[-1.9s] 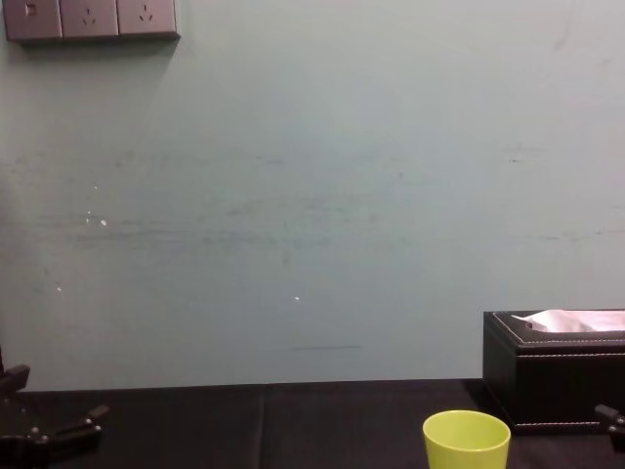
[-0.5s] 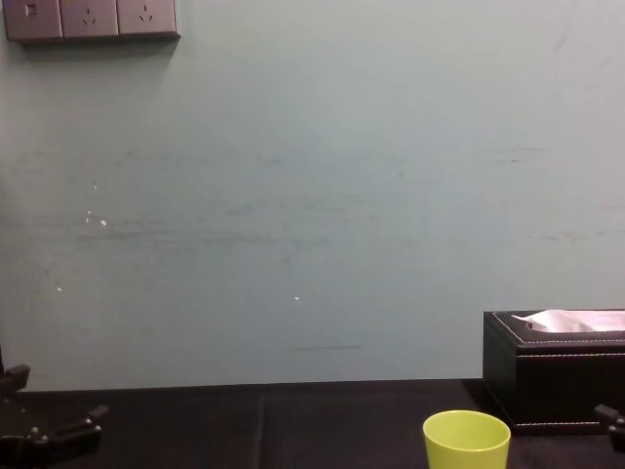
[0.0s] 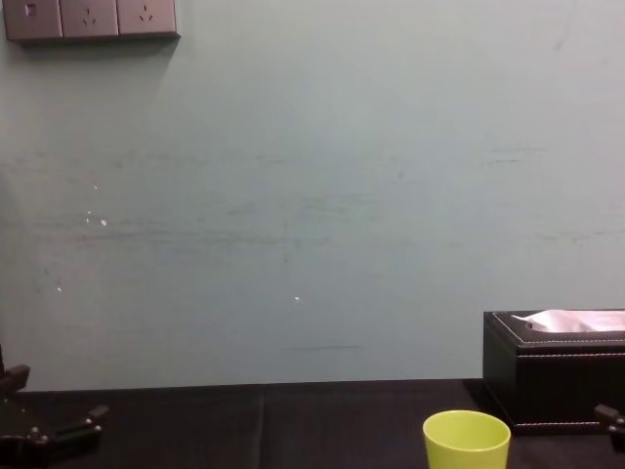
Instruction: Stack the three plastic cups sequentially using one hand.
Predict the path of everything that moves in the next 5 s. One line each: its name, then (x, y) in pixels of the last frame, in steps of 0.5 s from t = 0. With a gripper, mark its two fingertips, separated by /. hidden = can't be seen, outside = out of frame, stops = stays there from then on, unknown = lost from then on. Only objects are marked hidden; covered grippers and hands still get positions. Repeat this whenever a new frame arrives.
right gripper: (599, 412)/(623, 381) (599, 412)/(623, 381) (599, 412)/(623, 381) (599, 409)/(623, 378) (599, 396)/(623, 366) outside outside outside outside outside outside

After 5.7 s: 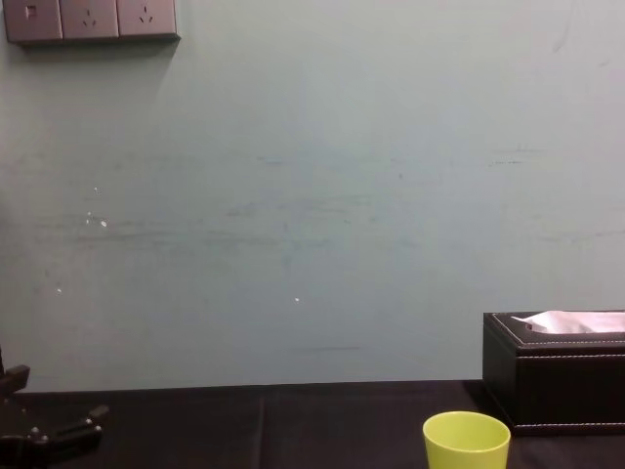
blue plastic cup: hidden hidden hidden hidden hidden hidden (587, 463) (557, 388) (515, 347) (481, 352) (468, 363)
right gripper: outside outside outside outside outside outside (543, 467)/(605, 446) (512, 383)/(573, 361) (470, 338)/(525, 320) (440, 344)/(490, 326) (428, 357)/(478, 338)

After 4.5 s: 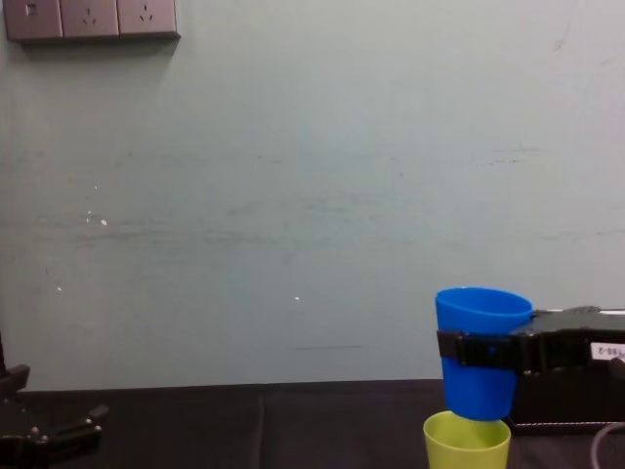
blue plastic cup: (481, 352) (468, 363) (466, 376) (467, 388) (467, 391) (467, 403) (467, 453) stops
right gripper: (440, 344)/(490, 326) (428, 357)/(478, 338) (426, 369)/(477, 350) (426, 382)/(477, 362) (426, 386)/(477, 366) (425, 386)/(478, 364) (420, 385)/(485, 358) (422, 372)/(487, 346) (443, 377)/(508, 347) outside outside

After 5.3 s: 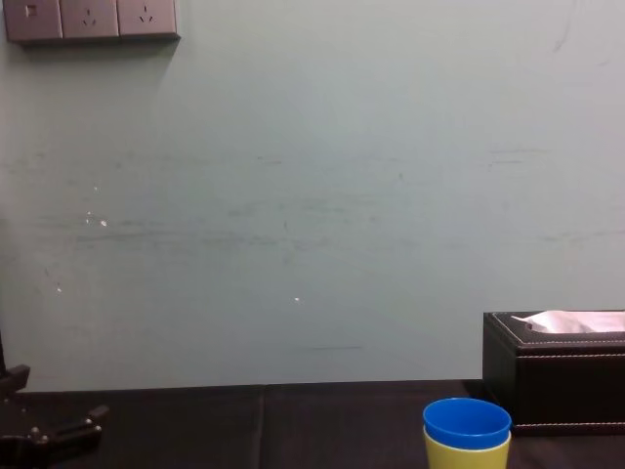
purple plastic cup: hidden hidden hidden hidden hidden hidden hidden hidden hidden (388, 467) (404, 421)

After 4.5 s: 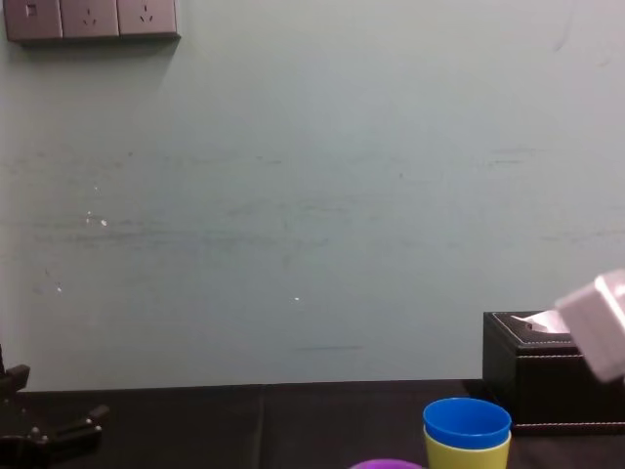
purple plastic cup: (388, 467) (404, 421) (437, 385) (470, 350) (469, 355) (468, 360) (467, 366) (466, 375) (465, 387) (467, 408) (467, 442)
right gripper: outside (368, 428)/(423, 402) (403, 387)/(457, 364) (438, 346)/(491, 327) (438, 352)/(490, 333) (437, 358)/(490, 338) (436, 365)/(489, 345) (435, 375)/(488, 355) (433, 384)/(487, 362) (430, 385)/(491, 361) (432, 377)/(497, 353)

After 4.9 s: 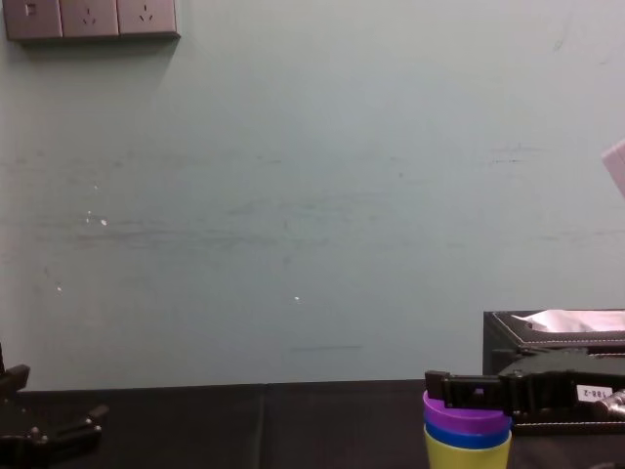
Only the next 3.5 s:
right gripper: (428, 385)/(493, 360) (447, 344)/(514, 324) (543, 395)/(576, 368) (619, 436)/(623, 403) stops

